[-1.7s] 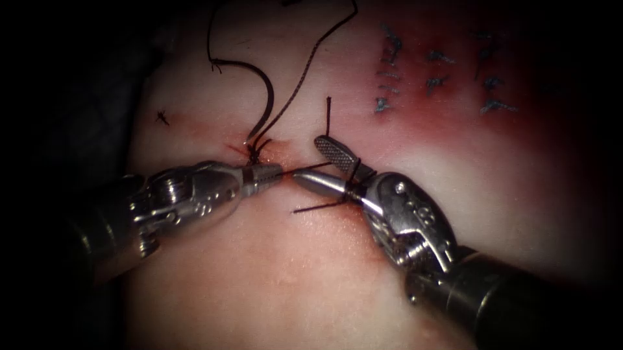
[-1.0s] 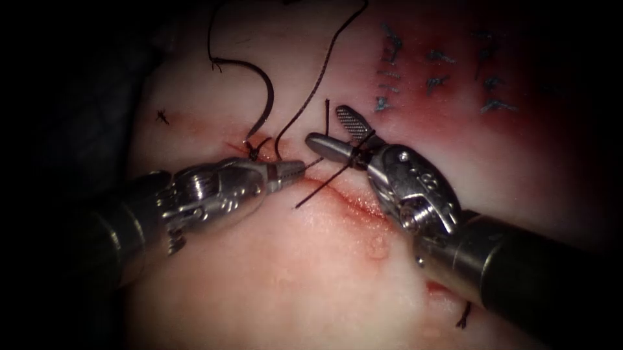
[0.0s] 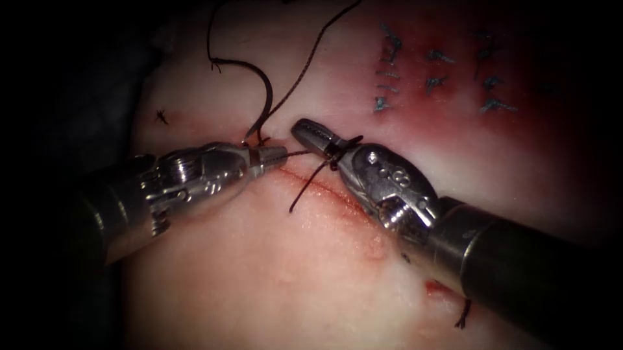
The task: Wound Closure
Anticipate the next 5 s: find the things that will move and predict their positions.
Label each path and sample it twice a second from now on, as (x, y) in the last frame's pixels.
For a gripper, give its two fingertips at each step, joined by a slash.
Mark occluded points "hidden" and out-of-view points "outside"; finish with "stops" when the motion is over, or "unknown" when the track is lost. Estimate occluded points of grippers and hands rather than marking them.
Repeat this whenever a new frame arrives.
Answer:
black suture thread with needle: (278, 97) (271, 106) (271, 107) (276, 107) (279, 106) (279, 107) (283, 109) (288, 110) (292, 111) (295, 113) (288, 120)
left gripper: (287, 152)/(288, 158) (274, 106)/(274, 113) (269, 53)/(270, 61) outside outside outside outside outside outside outside (256, 25)/(257, 33)
right gripper: (293, 129)/(299, 122) (279, 170)/(286, 162) (271, 186)/(278, 180) (269, 203)/(277, 197) (262, 209)/(270, 203) (243, 223)/(252, 216) (246, 235)/(255, 228) (248, 244)/(265, 231) (237, 256)/(268, 232) (226, 267)/(272, 232) (231, 271)/(255, 239)

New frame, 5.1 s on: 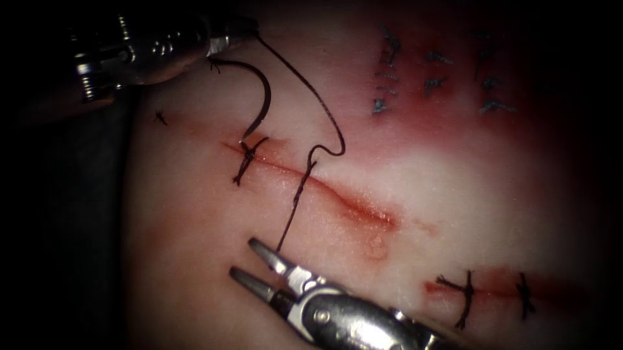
black suture thread with needle: (287, 122) (267, 124) (272, 117) (276, 110) (278, 106) (276, 105) (274, 103) (273, 101) (263, 115) (250, 140) (237, 166)
left gripper: (256, 25)/(257, 33) (218, 111)/(218, 120) (238, 134)/(238, 142) (258, 158)/(259, 165) (266, 169)/(267, 176) (266, 171)/(267, 179) (267, 174)/(268, 182) (258, 187)/(259, 195) (223, 234)/(224, 241) outside outside
right gripper: (232, 271)/(251, 240) (260, 176)/(265, 167) (255, 181)/(256, 172) (249, 187)/(247, 178) (249, 205)/(253, 203) (251, 231)/(270, 241) (254, 258)/(286, 279) (277, 250)/(288, 258) (295, 216)/(302, 222) (301, 188)/(308, 194) (304, 164)/(311, 170)

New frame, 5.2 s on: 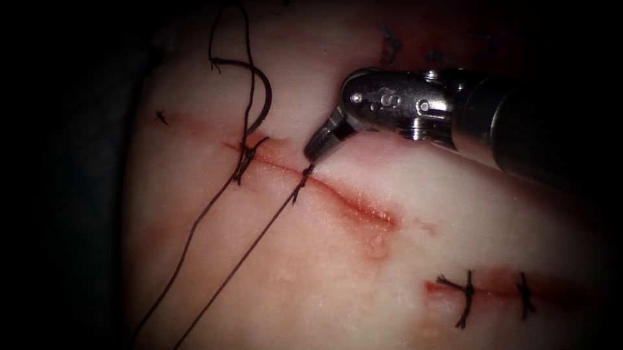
black suture thread with needle: (232, 177) (230, 178) (231, 179) (250, 150) (264, 101) (271, 99) (282, 99) (290, 88) (294, 95) (296, 99) (297, 100)
left gripper: outside outside outside outside (259, 164)/(260, 174) (264, 105)/(264, 115) (287, 118)/(287, 127) (292, 145)/(292, 153) (287, 172)/(288, 179) (297, 182)/(297, 190) (302, 190)/(302, 196)
right gripper: (306, 154)/(312, 160) (308, 149)/(315, 156) (310, 132)/(318, 151) (316, 119)/(324, 155) (297, 160)/(298, 171) (257, 169)/(257, 179) (260, 176)/(258, 186) (284, 147)/(279, 156) (313, 138)/(318, 139) (313, 150)/(343, 147) (327, 144)/(360, 147)

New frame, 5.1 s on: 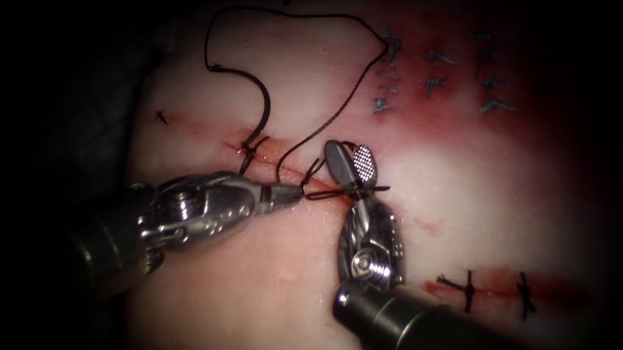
black suture thread with needle: (297, 100) (296, 100) (286, 99) (279, 100) (285, 103) (288, 102) (291, 103) (298, 105) (297, 103) (288, 108) (278, 114)
left gripper: (303, 192)/(303, 197) (299, 190)/(299, 197) (290, 142)/(290, 149) (299, 63)/(299, 70) (330, 5)/(330, 13) outside outside outside outside outside outside
right gripper: (331, 142)/(363, 146) (326, 141)/(340, 141) (308, 171)/(315, 169) (289, 210)/(297, 206) (282, 223)/(291, 218) (282, 227)/(292, 223) (286, 232)/(295, 228) (263, 257)/(302, 242) (282, 259)/(332, 233) (299, 241)/(346, 207) (311, 218)/(352, 178)

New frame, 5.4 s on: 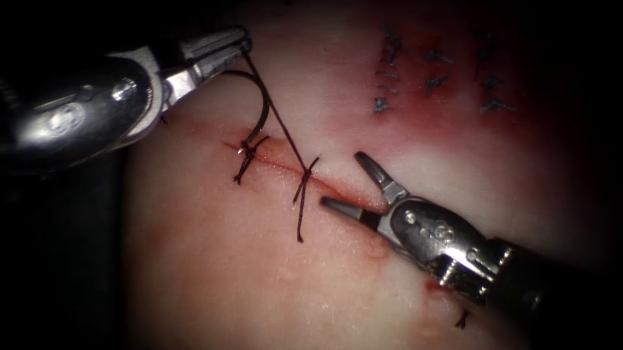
black suture thread with needle: (270, 119) (270, 119) (268, 119) (268, 119) (264, 119) (235, 144) (224, 159) (211, 165) (209, 134) (218, 133) (225, 138)
left gripper: (244, 31)/(249, 44) (243, 35)/(248, 48) (246, 42)/(251, 56) (247, 47)/(252, 61) (240, 56)/(246, 70) (204, 173)/(210, 188) (195, 279)/(200, 290) (158, 286)/(174, 313) outside outside outside
right gripper: (321, 200)/(357, 154) (268, 176)/(303, 129) (248, 166)/(283, 119) (240, 160)/(274, 113) (240, 150)/(264, 115) (306, 175)/(334, 132) (391, 207)/(424, 152) (415, 224)/(448, 168) (414, 234)/(446, 178) (410, 235)/(441, 180) (405, 236)/(436, 180)

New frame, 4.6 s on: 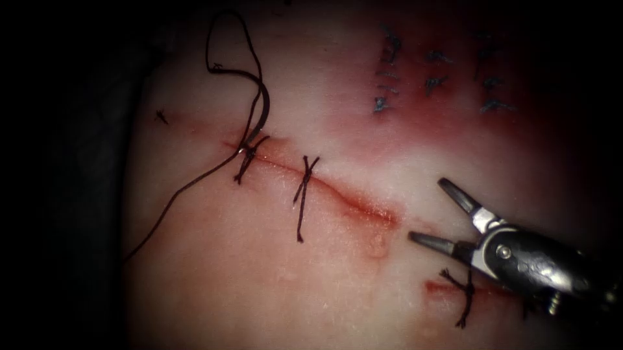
black suture thread with needle: (220, 136) (226, 139) (232, 141) (232, 145) (233, 148) (235, 149) (238, 150) (241, 151) (244, 150) stops
left gripper: outside outside (282, 221)/(311, 266) (286, 224)/(311, 264) (291, 222)/(316, 258) (287, 226)/(300, 244) (282, 224)/(286, 232) (281, 214)/(285, 222) (285, 217)/(295, 232) (291, 221)/(310, 247) (286, 214)/(308, 243)
right gripper: (409, 235)/(440, 180) (404, 236)/(435, 180) (399, 237)/(430, 181) (389, 242)/(420, 186) (388, 244)/(418, 187) (385, 245)/(414, 187) (355, 241)/(380, 184) (310, 234)/(326, 178) (300, 238)/(312, 182) (344, 259)/(358, 203) (362, 273)/(377, 216)

